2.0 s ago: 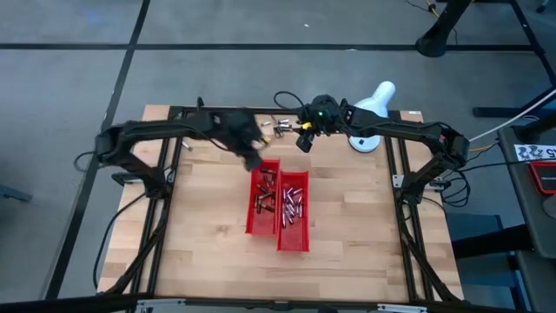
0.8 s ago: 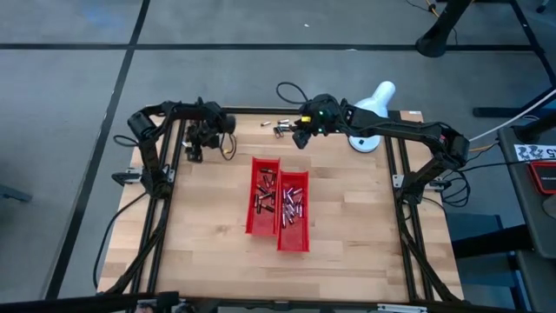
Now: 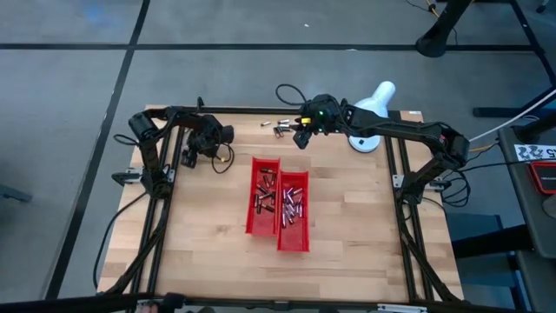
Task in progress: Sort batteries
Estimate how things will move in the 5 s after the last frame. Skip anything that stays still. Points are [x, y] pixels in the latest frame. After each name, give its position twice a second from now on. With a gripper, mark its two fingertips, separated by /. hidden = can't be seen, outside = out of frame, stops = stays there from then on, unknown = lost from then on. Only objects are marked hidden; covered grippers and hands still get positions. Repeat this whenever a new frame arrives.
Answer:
silver battery: hidden hidden hidden hidden hidden hidden [289, 203] [295, 224] stops
robot's left gripper: [187, 143]/[184, 153] [189, 145]/[187, 149] [199, 145]/[198, 147] [210, 149]/[210, 151] [248, 149]/[248, 151] [282, 173]/[282, 176] [293, 194]/[292, 198] [292, 180]/[291, 187] [264, 122]/[266, 129] [259, 113]/[261, 119] [269, 117]/[270, 124]
robot's right gripper: [291, 126]/[296, 120] [291, 125]/[296, 120] [291, 126]/[296, 121] [292, 126]/[296, 121] [294, 126]/[299, 120] [312, 127]/[316, 121] [313, 133]/[316, 126] [312, 132]/[315, 125] [306, 126]/[310, 120] [300, 115]/[304, 110] [300, 112]/[305, 108]

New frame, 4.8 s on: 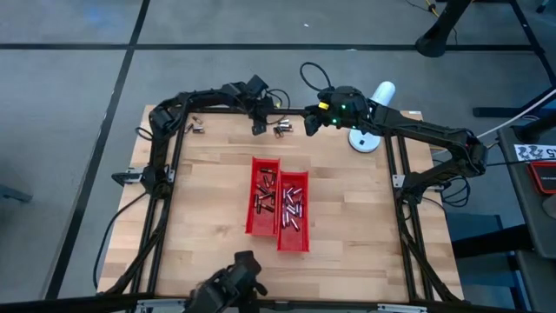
robot's left gripper: [266, 117]/[267, 123] [266, 121]/[267, 127] [265, 126]/[265, 126] [269, 127]/[270, 127] [285, 150]/[285, 152] [290, 183]/[290, 184] [288, 188]/[288, 192] [270, 174]/[274, 178] [276, 178]/[283, 180] [276, 172]/[283, 174] [278, 177]/[284, 179]
robot's right gripper: [300, 112]/[305, 108] [300, 112]/[305, 108] [299, 114]/[304, 110] [300, 116]/[304, 111] [300, 116]/[304, 111] [300, 117]/[304, 111] [299, 120]/[302, 113] [301, 121]/[305, 115] [302, 123]/[306, 116] [305, 127]/[308, 121] [305, 129]/[308, 122]

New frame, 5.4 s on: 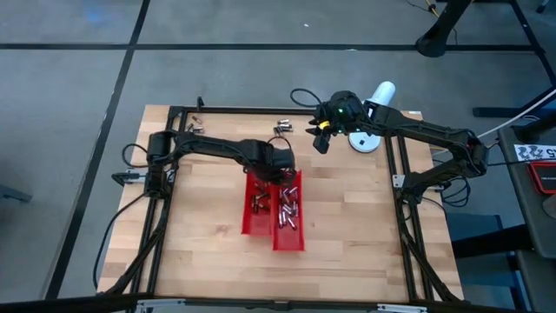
red two-compartment bin: [274, 205] [238, 207] [221, 208] stops
silver battery: [291, 223] [245, 228] [231, 228] [238, 228] stops
black and copper battery: [261, 197] [233, 192] [215, 194] [210, 199] stops
robot's left gripper: [272, 179]/[277, 181] [245, 182]/[246, 182] [235, 181]/[235, 181] [220, 181]/[221, 181] [221, 181]/[226, 181] [219, 166]/[228, 168] [210, 126]/[218, 130] [215, 119]/[221, 123] [219, 118]/[226, 121] stops
robot's right gripper: [306, 130]/[309, 124] [308, 130]/[311, 123] [311, 139]/[313, 132] [310, 141]/[312, 134] [305, 134]/[306, 127] [287, 132]/[290, 125] [259, 124]/[262, 118] [272, 127]/[278, 123] [277, 132]/[282, 128] [279, 136]/[284, 132] [278, 137]/[283, 134]

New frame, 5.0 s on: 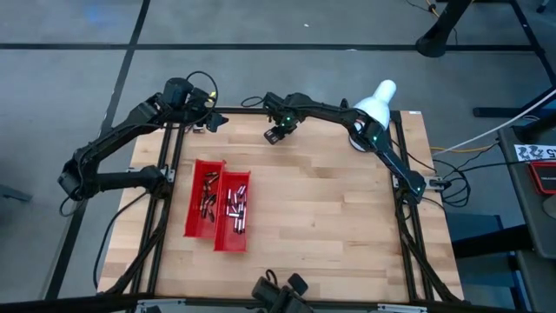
black and copper battery: hidden hidden hidden hidden [277, 134] [277, 134] [274, 137] [268, 140] [258, 147] [251, 150] hidden
black and copper battery: hidden hidden hidden hidden [280, 132] [280, 132] [277, 134] [272, 137] [261, 142] [254, 146] hidden
silver battery: hidden hidden hidden [286, 130] [286, 130] [286, 130] [284, 134] [281, 142] [277, 154] [273, 165] [268, 177]
silver battery: hidden hidden hidden hidden [284, 126] [284, 126] [283, 131] [281, 139] [277, 149] [273, 161] [269, 173]
robot's left gripper: [222, 117]/[228, 120] [222, 117]/[228, 121] [222, 117]/[228, 120] [222, 118]/[228, 121] [222, 119]/[228, 123] [223, 117]/[229, 120] [223, 118]/[229, 121] [223, 117]/[228, 121] [247, 135]/[248, 143] [248, 149]/[246, 158] [247, 154]/[245, 159]
robot's right gripper: [278, 137]/[283, 134] [279, 138]/[284, 134] [276, 136]/[281, 132] [277, 133]/[281, 129] [292, 111]/[293, 111] [291, 117]/[291, 117] [288, 127]/[288, 127] [277, 109]/[277, 109] [267, 111]/[267, 111] [298, 122]/[298, 122] [308, 128]/[308, 128]

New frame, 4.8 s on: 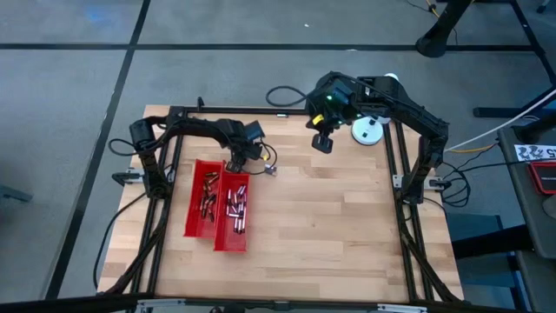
silver battery: [270, 172] [265, 184] [262, 194] [258, 203] [255, 212] stops
silver battery: [271, 169] [267, 180] [263, 190] [260, 199] [256, 209] stops
robot's left gripper: [247, 152]/[244, 160] [247, 155]/[247, 156] [243, 142]/[243, 144] [212, 164]/[213, 165] [205, 181]/[206, 182] [206, 177]/[212, 181] [208, 137]/[214, 143] [201, 124]/[208, 128] [235, 138]/[235, 146] [249, 146]/[245, 154] [248, 148]/[245, 155]
robot's right gripper: [307, 126]/[307, 126] [311, 131]/[311, 131] [313, 132]/[313, 132] [308, 137]/[308, 137] [308, 154]/[308, 154] [305, 153]/[305, 153] [297, 139]/[297, 138] [297, 138]/[297, 138] [299, 138]/[299, 138] stops

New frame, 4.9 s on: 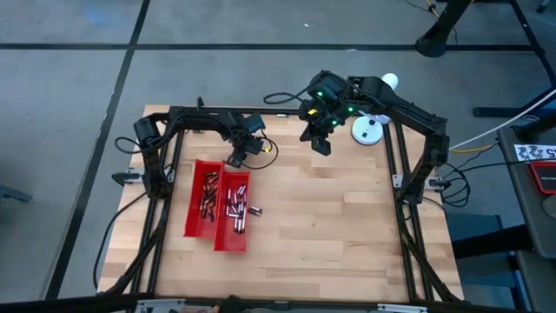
robot's left gripper: [249, 148]/[246, 156] [247, 150]/[247, 151] [236, 139]/[236, 141] [207, 159]/[208, 161] [204, 181]/[206, 183] [204, 184]/[206, 186] [202, 180]/[209, 188] [214, 135]/[221, 142] [198, 127]/[207, 130] [200, 116]/[209, 116] [205, 115]/[211, 122]
robot's right gripper: [301, 141]/[301, 140] [300, 140]/[300, 140] [300, 140]/[300, 140] [298, 139]/[298, 139] [296, 151]/[296, 151] [295, 162]/[295, 162] [299, 177]/[299, 176] [295, 174]/[294, 173] [294, 170]/[294, 170] stops

